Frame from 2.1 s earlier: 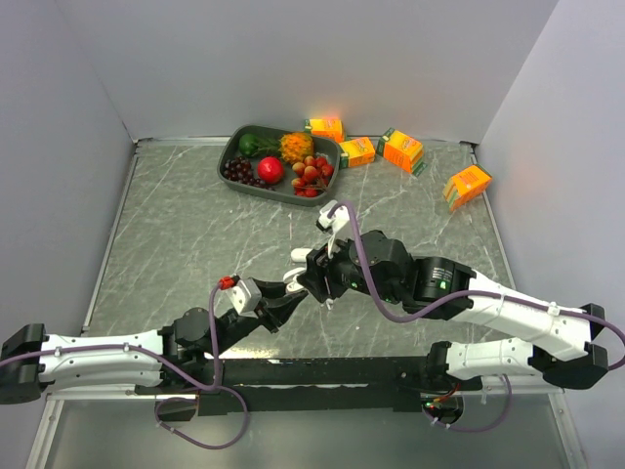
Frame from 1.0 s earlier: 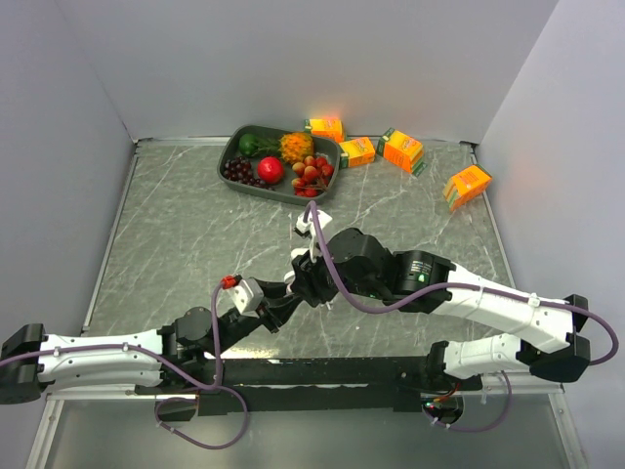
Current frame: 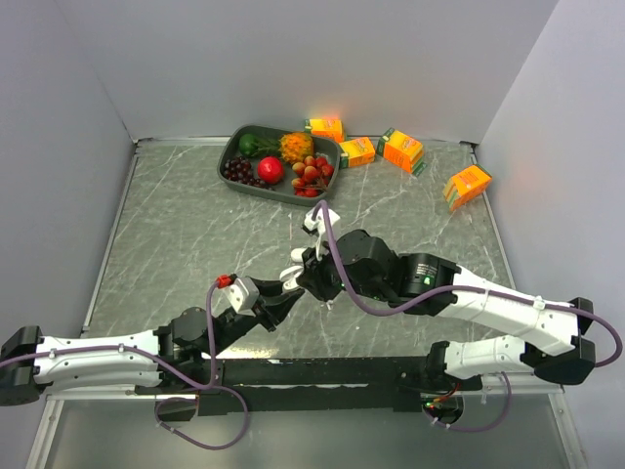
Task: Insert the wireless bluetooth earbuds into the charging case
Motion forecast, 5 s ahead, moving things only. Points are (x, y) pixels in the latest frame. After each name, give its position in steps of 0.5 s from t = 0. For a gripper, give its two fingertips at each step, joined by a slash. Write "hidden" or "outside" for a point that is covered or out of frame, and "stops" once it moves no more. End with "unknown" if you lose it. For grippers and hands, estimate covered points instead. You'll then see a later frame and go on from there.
white open charging case: (292, 278) (290, 278) (296, 278) (297, 276) (300, 273) (304, 273) (305, 273) (305, 273) (303, 270) (300, 268) (294, 265)
white earbud: hidden (317, 267) (313, 267) (313, 264) (312, 264) (311, 266) (311, 266) (311, 268) (310, 269) (308, 269) (302, 267)
robot's left gripper: (297, 281)/(303, 288) (295, 280)/(301, 288) (300, 280)/(306, 288) (301, 278)/(307, 286) (306, 277)/(312, 286) (310, 275)/(316, 283) (310, 274)/(316, 282) (310, 275)/(316, 283) (308, 274)/(315, 282) (304, 269)/(311, 278) (299, 267)/(305, 275)
robot's right gripper: (298, 278)/(302, 274) (317, 269)/(321, 266) (313, 268)/(314, 266) (315, 263)/(315, 261) (313, 264)/(314, 263) (313, 264)/(314, 263) (314, 264)/(315, 262) (314, 266)/(315, 264) (315, 269)/(319, 265) (323, 259)/(330, 251) (316, 248)/(326, 242)

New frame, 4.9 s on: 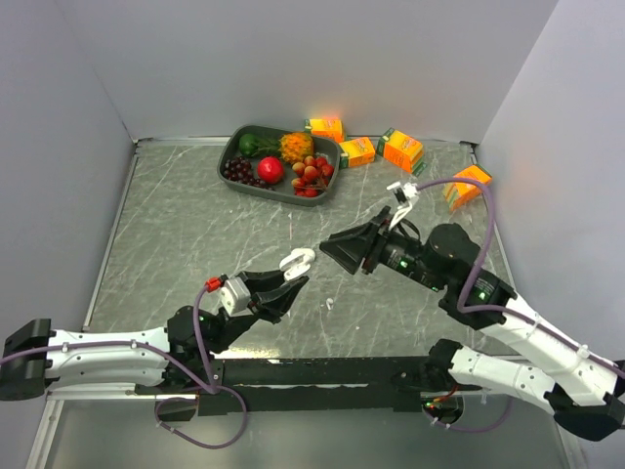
robot's right gripper: (320, 243)/(329, 236) (313, 255)/(326, 248) (315, 253)/(328, 246) (311, 255)/(324, 247) (311, 262)/(325, 254) (315, 264)/(329, 255) (313, 263)/(327, 254) (313, 264)/(327, 255) (308, 271)/(323, 261) (317, 262)/(333, 252) (311, 262)/(328, 253)

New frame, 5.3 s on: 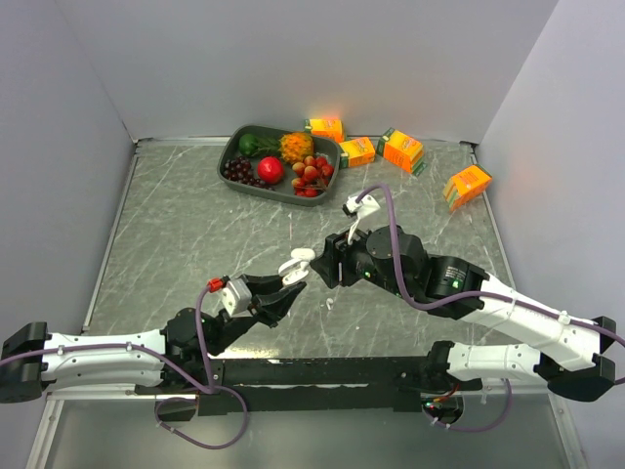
white open charging case: (294, 272) (294, 273) (294, 274) (293, 273) (281, 271) (272, 271) (267, 272) stops
white earbud: (302, 274) (302, 275) (302, 276) (301, 275) (288, 273) (280, 273) (275, 274) stops
white earbud: (329, 303) (329, 303) (329, 303) (329, 303) (329, 303) (329, 303) (329, 303) (329, 303) (329, 304) (328, 305) (329, 275)
robot's left gripper: (298, 273)/(305, 282) (298, 275)/(304, 283) (298, 276)/(305, 284) (298, 275)/(305, 284) (294, 274)/(301, 282) (272, 272)/(279, 279) (269, 276)/(275, 283) stops
robot's right gripper: (311, 262)/(329, 252) (313, 252)/(331, 243) (307, 259)/(324, 250) (308, 265)/(324, 254) (319, 258)/(338, 248) (329, 296)/(346, 290) (324, 301)/(339, 296) (325, 298)/(338, 294) (324, 300)/(335, 296) (327, 300)/(332, 299) (326, 271)/(331, 269)

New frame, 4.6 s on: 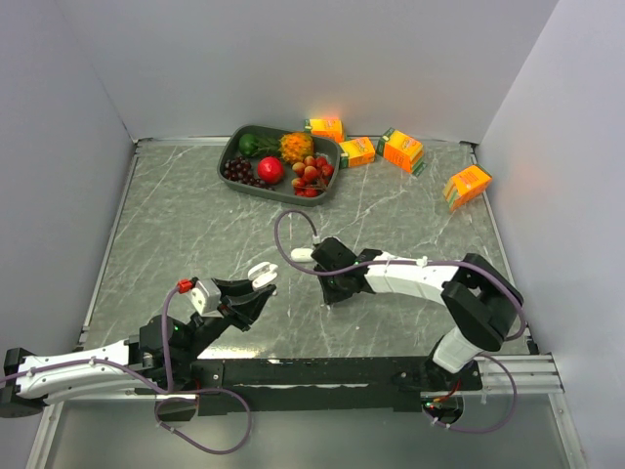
white open charging case: (263, 275) (264, 273) (275, 263) (281, 254) (284, 258) stops
white earbud: (270, 277) (272, 275) (282, 265) (289, 256) hidden hidden hidden hidden hidden hidden hidden
white earbud: (328, 305) (329, 266) (323, 241) (304, 236) (292, 244) (284, 254) (281, 260) (279, 263) (279, 264) stops
robot's left gripper: (268, 277)/(275, 284) (269, 275)/(275, 282) (280, 268)/(288, 274) (285, 257)/(292, 263) (289, 260)/(296, 267) stops
robot's right gripper: (327, 300)/(332, 298) (328, 260)/(333, 258) (322, 241)/(328, 238) (304, 235)/(309, 231) (290, 243)/(296, 238) (282, 255)/(287, 250) (278, 260)/(283, 255) (278, 260)/(283, 255) (278, 260)/(283, 256) (279, 260)/(285, 255) (279, 266)/(292, 255)

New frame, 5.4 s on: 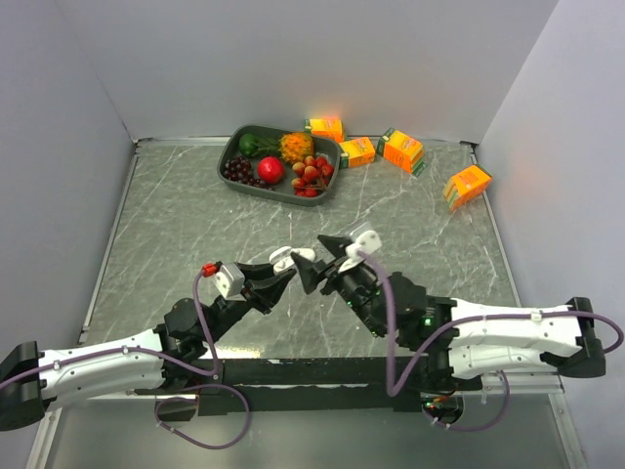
white open charging case: (283, 260) (283, 261) (285, 264) (285, 266) (285, 266) (284, 268) (287, 272) (289, 273) (289, 272) (291, 269) (290, 266)
white earbud: (290, 262) (291, 263) (293, 266) (293, 268) (293, 268) (292, 270) (294, 274) (296, 275) (296, 274) (298, 271) hidden
white earbud: (279, 268) (279, 269) (281, 272) (281, 274) (281, 274) (280, 276) (282, 280) (284, 280) (284, 280) (286, 277) (285, 274)
robot's left gripper: (288, 262)/(295, 269) (287, 263)/(294, 270) (290, 268)/(296, 276) (291, 268)/(297, 276) (291, 268)/(296, 276) (291, 270)/(296, 279) (294, 275)/(299, 284) (295, 276)/(300, 285) (295, 276)/(300, 285) (296, 272)/(301, 281) (294, 268)/(300, 276)
robot's right gripper: (291, 252)/(317, 235) (312, 238)/(338, 224) (302, 253)/(325, 238) (302, 254)/(326, 238) (298, 262)/(320, 244) (301, 267)/(316, 250) (298, 274)/(309, 257) (297, 271)/(306, 258) (298, 268)/(303, 262) stops

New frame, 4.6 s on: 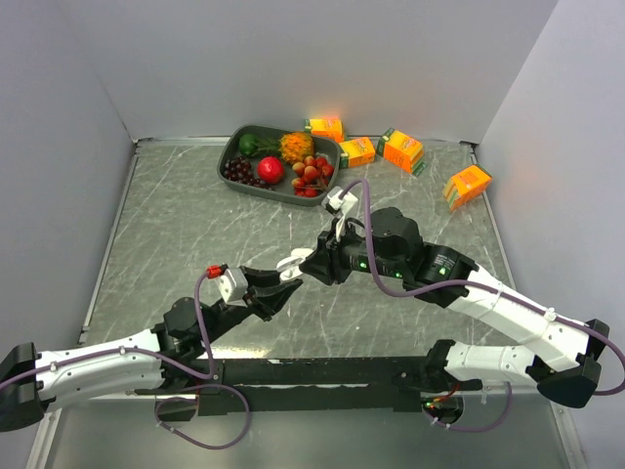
robot's right gripper: (299, 267)/(305, 260) (295, 268)/(304, 260) (290, 273)/(306, 260) (301, 257)/(320, 245) (290, 261)/(310, 251) (288, 264)/(306, 253) (285, 267)/(304, 255) (284, 267)/(303, 255) (279, 277)/(297, 264) (286, 271)/(305, 258) (284, 269)/(304, 257)

